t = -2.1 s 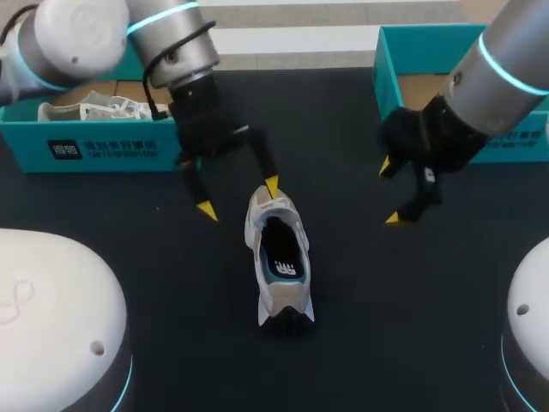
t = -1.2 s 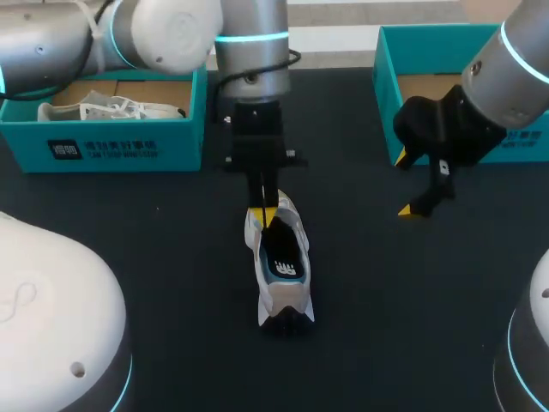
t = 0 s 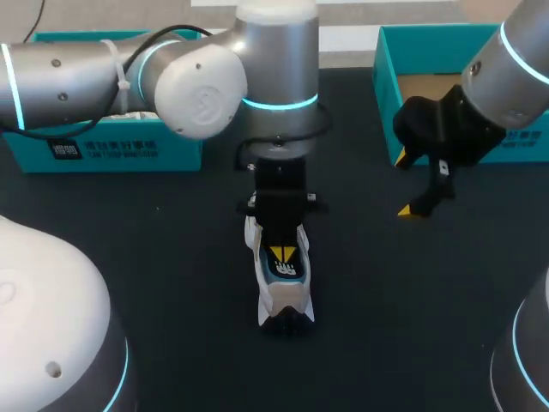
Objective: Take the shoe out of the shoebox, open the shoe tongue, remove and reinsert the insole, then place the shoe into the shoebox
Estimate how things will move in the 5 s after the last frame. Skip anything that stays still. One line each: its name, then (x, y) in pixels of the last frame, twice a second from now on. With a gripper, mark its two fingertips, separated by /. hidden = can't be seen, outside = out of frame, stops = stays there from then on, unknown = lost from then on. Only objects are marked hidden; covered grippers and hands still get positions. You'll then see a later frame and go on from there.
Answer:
robot's left gripper: (283, 260)/(282, 260) (279, 258)/(278, 258) (280, 268)/(279, 268) (280, 278)/(279, 278) (284, 284)/(284, 284) (279, 286)/(278, 286) (279, 292)/(278, 292) (282, 296)/(281, 296) (281, 279)/(280, 279) (281, 274)/(281, 274) (279, 287)/(279, 287)

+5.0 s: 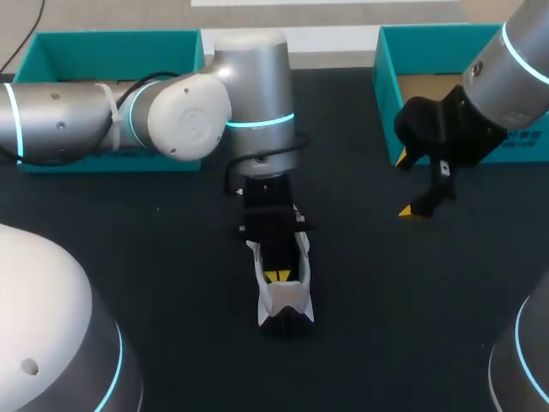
robot's left gripper: (279, 287)/(279, 287) (283, 294)/(282, 294) (287, 304)/(286, 304) (289, 301)/(288, 301) (284, 284)/(283, 284) (277, 269)/(277, 269) (283, 249)/(282, 249) (279, 248)/(276, 248) (298, 245)/(260, 248) (301, 236)/(254, 240) (291, 228)/(264, 231)

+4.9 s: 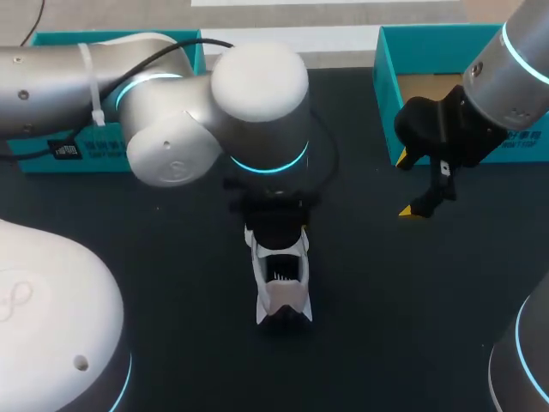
beige and grey sneaker: (279, 257) (279, 257) (279, 257) (279, 257) (279, 257) (279, 257) (279, 257) (279, 257) (277, 244) (262, 183) (238, 134)
robot's left gripper: (295, 229)/(261, 233) (278, 242)/(268, 243) (277, 235)/(256, 242) (261, 217)/(217, 242) (255, 242)/(223, 280) (263, 256)/(256, 305) (278, 273)/(279, 320) (284, 301)/(285, 330) (285, 316)/(285, 325) (260, 256)/(259, 265) (230, 204)/(228, 214)

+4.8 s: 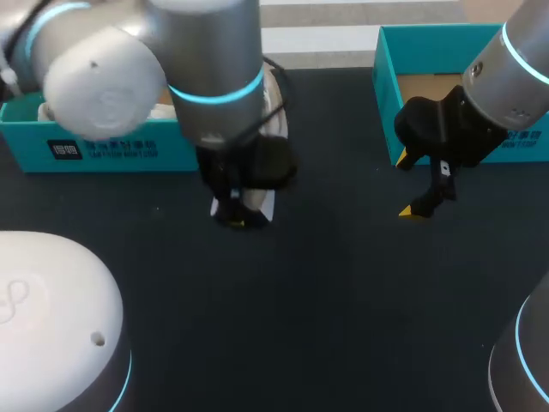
beige and grey sneaker: (250, 146) (220, 115) (148, 64) (111, 32) (89, 14) (80, 8) (61, 6) (42, 4) (39, 3) (48, 5) (62, 6)
robot's left gripper: (240, 218)/(239, 227) (211, 189)/(210, 198) (143, 121)/(142, 128) (91, 80)/(89, 87) (67, 53)/(65, 59) (67, 49)/(64, 55) (47, 43)/(44, 49) (21, 35)/(18, 40) (19, 33)/(17, 38) (6, 34)/outside outside

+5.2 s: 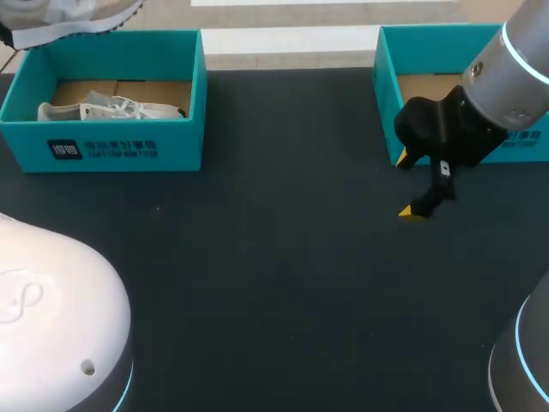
beige and grey sneaker: (69, 7) (78, 16) (84, 22) (90, 29) (97, 42) (112, 59) (122, 69) (124, 79) (123, 83) stops
robot's left gripper: outside (4, 26)/outside (12, 29)/(3, 28) (19, 33)/(10, 33) (32, 45)/(23, 44) (50, 63)/(42, 62) (61, 73)/(54, 72) (63, 85)/(56, 84) (64, 93)/(57, 92) (70, 94)/(51, 91) (75, 87)/(50, 84)

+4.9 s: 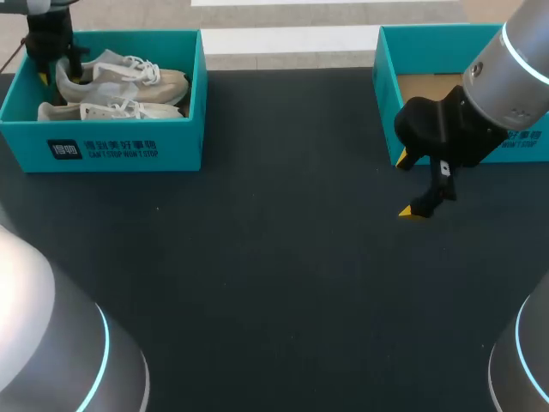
white sneaker with black logo: (112, 123) (112, 123) (112, 123) (112, 123) (112, 123) (112, 123) (112, 123) (112, 123) (112, 123) (104, 112) (91, 82)
robot's left gripper: (74, 89)/(51, 86) (79, 76)/(49, 73) (62, 57)/(35, 55) (45, 75)/(15, 71) (41, 99)/(19, 95) (52, 112)/(33, 109) (52, 119)/(32, 116) (54, 126)/(33, 124) (52, 136)/(40, 133) (39, 119)/(32, 118) (14, 77)/(8, 75)

